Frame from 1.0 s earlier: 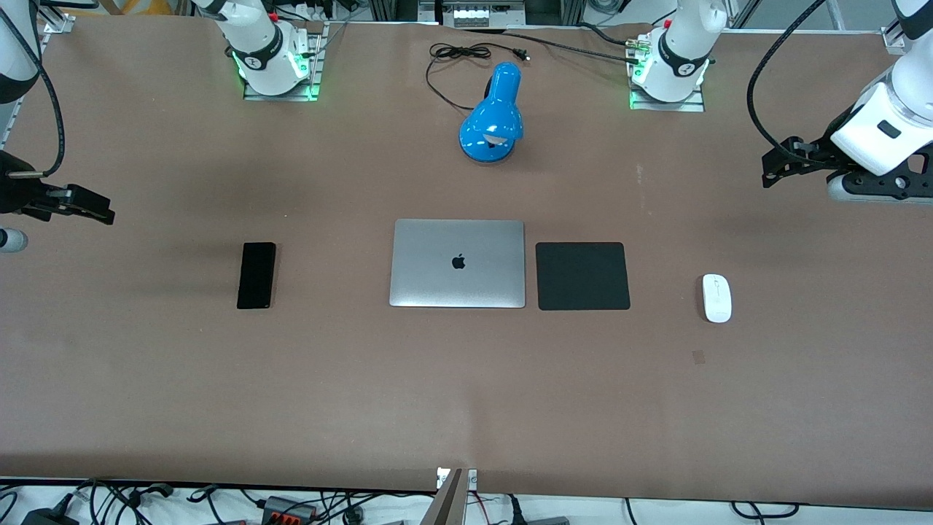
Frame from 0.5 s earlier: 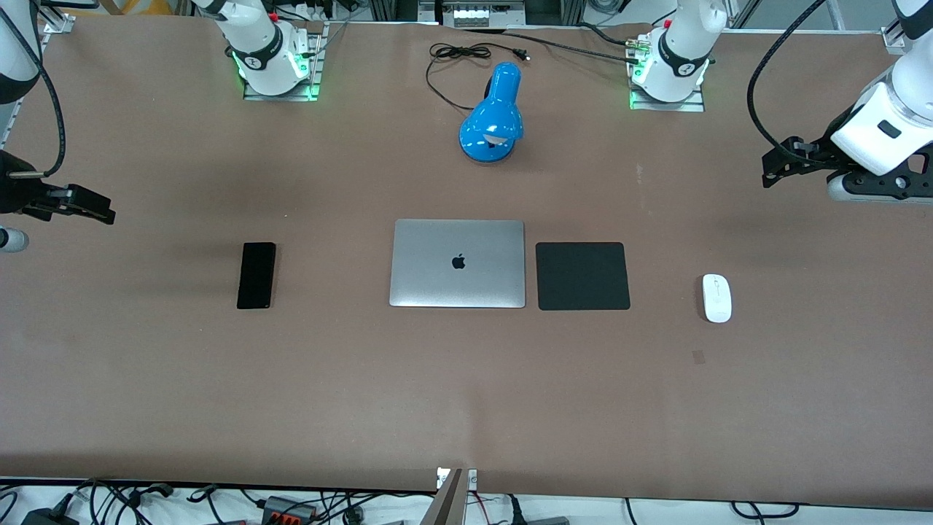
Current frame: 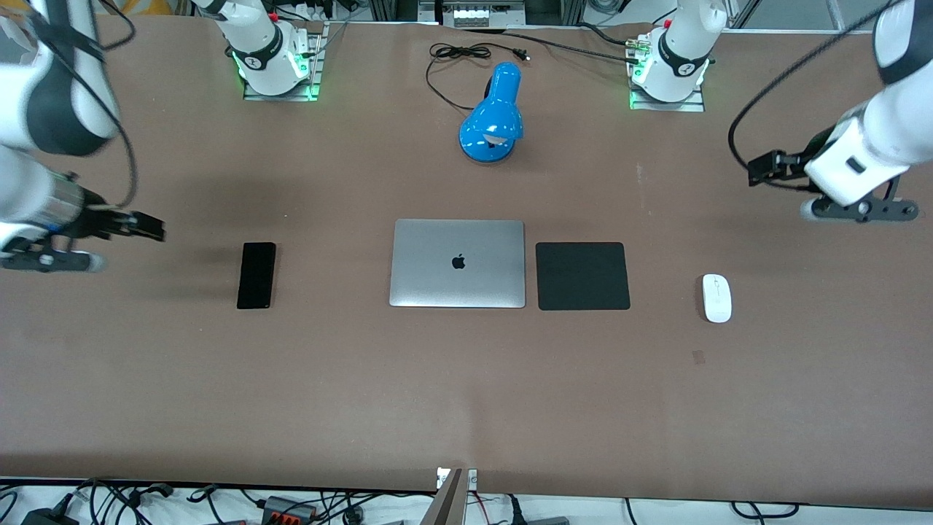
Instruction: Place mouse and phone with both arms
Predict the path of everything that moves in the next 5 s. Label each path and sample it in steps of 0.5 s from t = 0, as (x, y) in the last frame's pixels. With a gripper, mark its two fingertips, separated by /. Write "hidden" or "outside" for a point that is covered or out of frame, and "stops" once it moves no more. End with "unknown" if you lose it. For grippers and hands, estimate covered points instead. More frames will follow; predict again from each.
black smartphone: (257, 276) (257, 276) (257, 276) (257, 276) (257, 276) (258, 276) (290, 275) (321, 274) (350, 273) stops
white computer mouse: (716, 298) (716, 298) (716, 298) (716, 298) (707, 291) (695, 284) (658, 283) (622, 281) (589, 280) stops
robot's left gripper: (752, 181)/(807, 183) (728, 270)/(773, 271) (699, 299)/(738, 301) (698, 304)/(734, 305) (702, 307)/(727, 308) (672, 291)/(699, 292) (601, 283)/(628, 281) (577, 288)/(601, 286) (573, 289)/(610, 287) (621, 282)/(666, 283) (678, 240)/(732, 245)
robot's right gripper: (110, 235)/(159, 236) (188, 256)/(229, 253) (223, 265)/(260, 261) (236, 268)/(273, 264) (241, 268)/(277, 263) (245, 269)/(274, 265) (259, 270)/(290, 266) (332, 262)/(363, 261) (334, 264)/(368, 263) (248, 273)/(292, 276) (87, 251)/(142, 256)

